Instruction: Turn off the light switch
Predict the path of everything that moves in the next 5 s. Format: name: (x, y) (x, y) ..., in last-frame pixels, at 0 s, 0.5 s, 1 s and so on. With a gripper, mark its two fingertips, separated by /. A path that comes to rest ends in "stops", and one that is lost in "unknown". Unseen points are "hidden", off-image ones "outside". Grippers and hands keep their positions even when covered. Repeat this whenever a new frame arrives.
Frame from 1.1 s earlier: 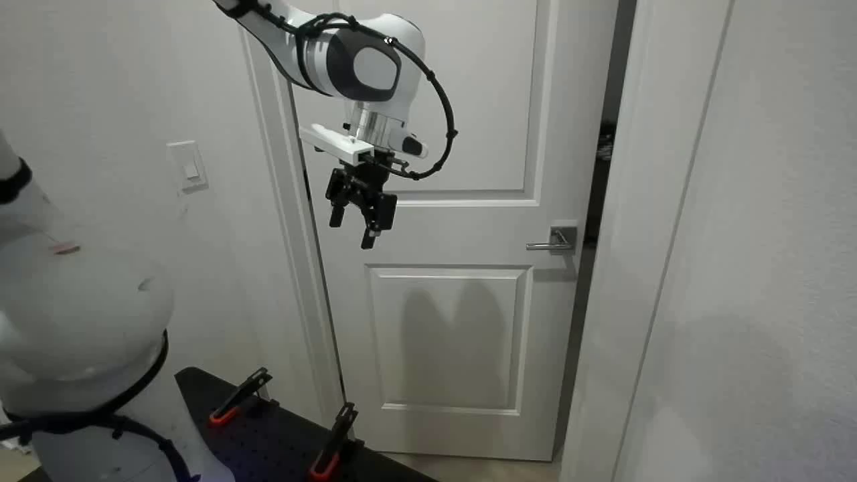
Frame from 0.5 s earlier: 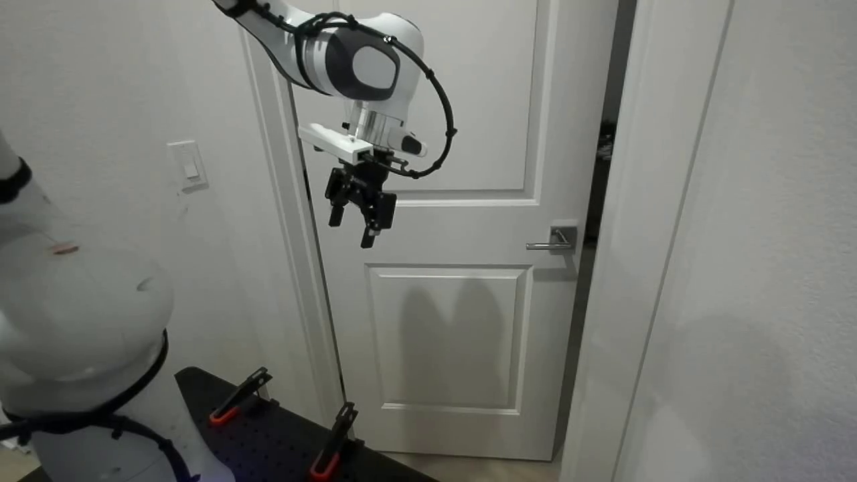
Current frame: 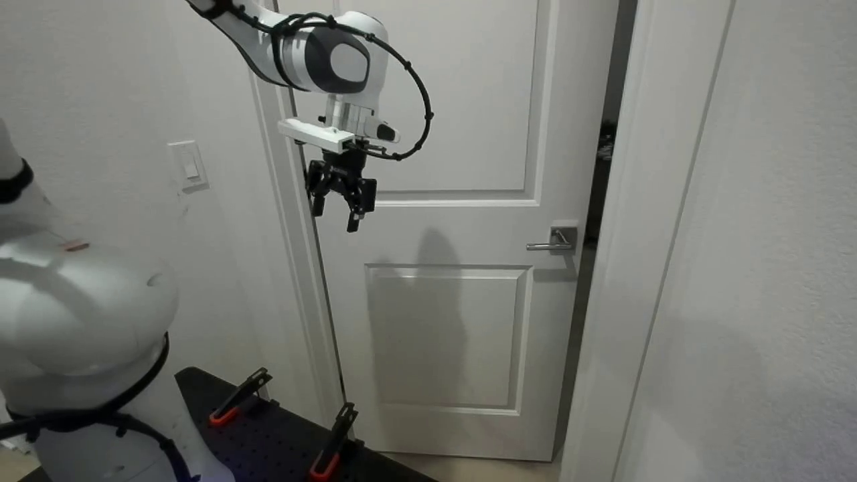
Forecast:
gripper: (352, 232)/(320, 217) (323, 213)/(287, 202) (283, 199)/(242, 190) (242, 184)/(196, 176) (220, 163)/(174, 158) (236, 162)/(193, 160) (237, 165)/(195, 161) (219, 161)/(178, 159) (206, 163)/(190, 163) (201, 169)/(201, 169) (203, 169)/(202, 169)

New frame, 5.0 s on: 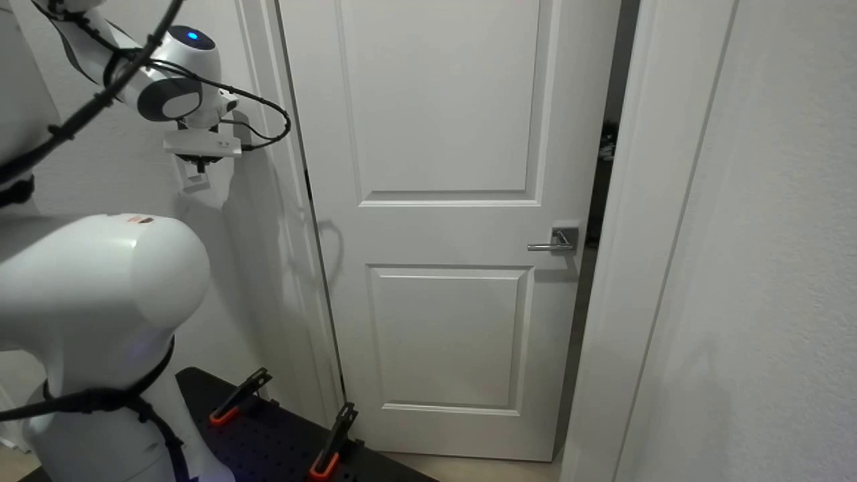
gripper: (203, 169)/(202, 169) (203, 173)/(202, 173) (201, 172)/(201, 172) (197, 168)/(196, 168) (197, 169)/(197, 169) (198, 171)/(198, 171) (197, 175)/(197, 175) (196, 180)/(196, 180) (162, 190)/(162, 190) (131, 179)/(131, 179) (120, 170)/(97, 166)

